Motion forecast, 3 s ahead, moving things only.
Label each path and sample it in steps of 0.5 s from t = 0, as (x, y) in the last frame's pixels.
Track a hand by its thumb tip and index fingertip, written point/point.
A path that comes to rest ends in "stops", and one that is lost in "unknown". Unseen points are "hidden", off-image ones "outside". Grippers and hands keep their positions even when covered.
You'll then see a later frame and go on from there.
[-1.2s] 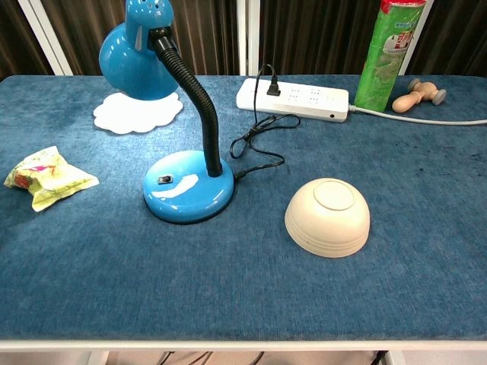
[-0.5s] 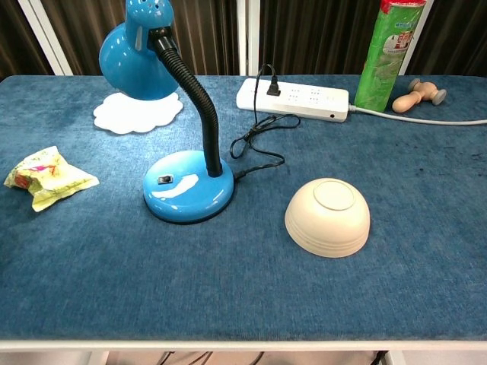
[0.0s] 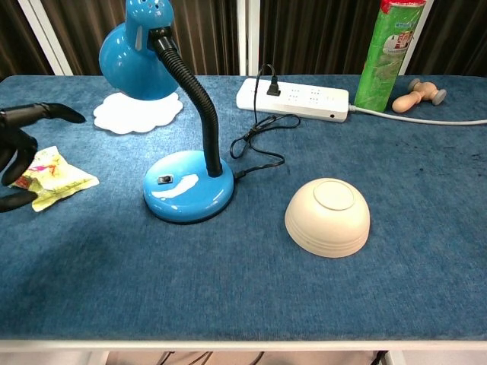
five-fingered robot hand: (37, 195)/(84, 120) (107, 211)/(150, 166) (123, 214)/(164, 171) (130, 219)/(172, 180) (133, 219)/(173, 180) (132, 213)/(172, 171) (118, 183)/(157, 138)

